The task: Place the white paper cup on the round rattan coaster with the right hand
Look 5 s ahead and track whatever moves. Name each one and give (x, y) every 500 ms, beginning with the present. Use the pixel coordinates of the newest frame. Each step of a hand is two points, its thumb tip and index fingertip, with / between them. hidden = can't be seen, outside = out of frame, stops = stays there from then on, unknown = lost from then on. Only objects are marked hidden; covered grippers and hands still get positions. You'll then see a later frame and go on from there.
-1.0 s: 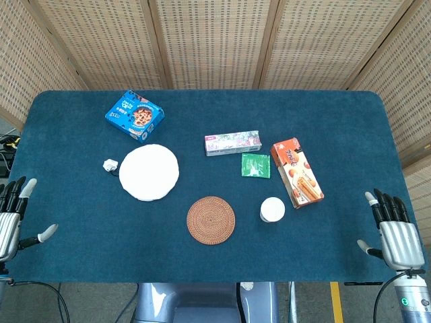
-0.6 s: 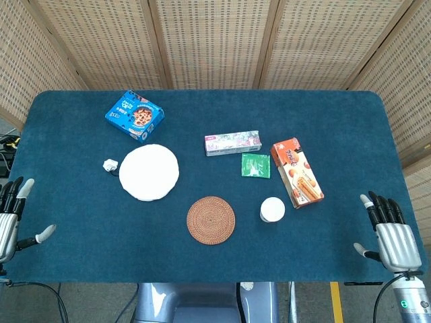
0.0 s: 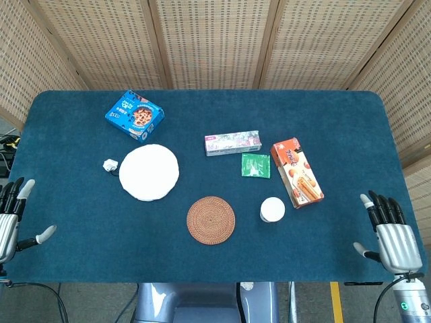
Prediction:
white paper cup: (272, 210) (272, 210) (272, 210) (272, 210) (271, 212) (266, 218) (244, 222) (221, 221) (217, 213) stops
right robot hand: (355, 244)/(362, 196) (337, 244)/(339, 199) (299, 240)/(291, 201) (279, 232)/(268, 196) (278, 228)/(267, 195) (273, 230)/(263, 204) (252, 233)/(241, 207) (229, 231)/(217, 205) (224, 229)/(208, 196) (250, 224)/(234, 183) (305, 237)/(297, 193)

